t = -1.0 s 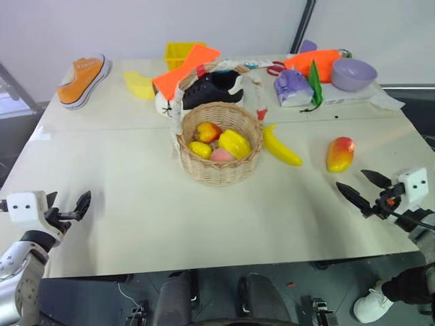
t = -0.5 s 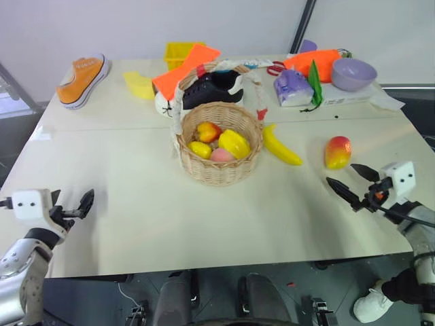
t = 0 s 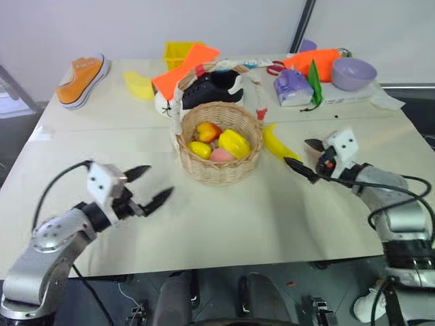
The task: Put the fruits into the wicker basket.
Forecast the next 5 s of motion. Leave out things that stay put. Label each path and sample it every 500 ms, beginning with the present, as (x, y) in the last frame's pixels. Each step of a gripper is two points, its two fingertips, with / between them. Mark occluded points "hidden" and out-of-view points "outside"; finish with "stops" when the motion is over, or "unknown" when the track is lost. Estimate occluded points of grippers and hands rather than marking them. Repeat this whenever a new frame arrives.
yellow banana: (279, 147) (283, 144) (298, 140) (271, 165) (230, 140) (224, 135) (220, 135) stops
red-yellow mango: (338, 152) (338, 152) (338, 152) (338, 152) hidden hidden (338, 150) (339, 146) (259, 133) (214, 122) (220, 116)
left gripper: (152, 166)/(174, 187) (200, 174)/(219, 205) (191, 172)/(210, 201) (171, 168)/(192, 194) (176, 168)/(198, 194) (201, 164)/(222, 194) (224, 163)/(243, 196) (225, 164)/(244, 197) (188, 156)/(208, 184) (178, 152)/(199, 178) (181, 141)/(207, 166)
right gripper: (283, 158)/(304, 140) (278, 158)/(294, 147) (299, 155)/(310, 146) (279, 186)/(289, 166) (231, 160)/(244, 130) (292, 158)/(310, 136) (330, 147)/(351, 138) (328, 146)/(343, 135) (248, 144)/(263, 120) (211, 131)/(234, 113) (254, 113)/(281, 90)

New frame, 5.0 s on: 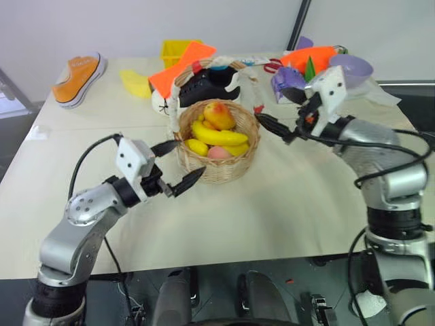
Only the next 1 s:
yellow banana: (217, 135) (224, 128) (351, 117)
red-yellow mango: (220, 116) (230, 111) (372, 109)
wicker basket: (217, 132) (226, 121) (357, 111)
left gripper: (181, 141)/(207, 166) (185, 131)/(211, 158) (203, 139)/(226, 166)
right gripper: (254, 113)/(281, 90) (261, 101)/(273, 97) (402, 109)/(410, 103)

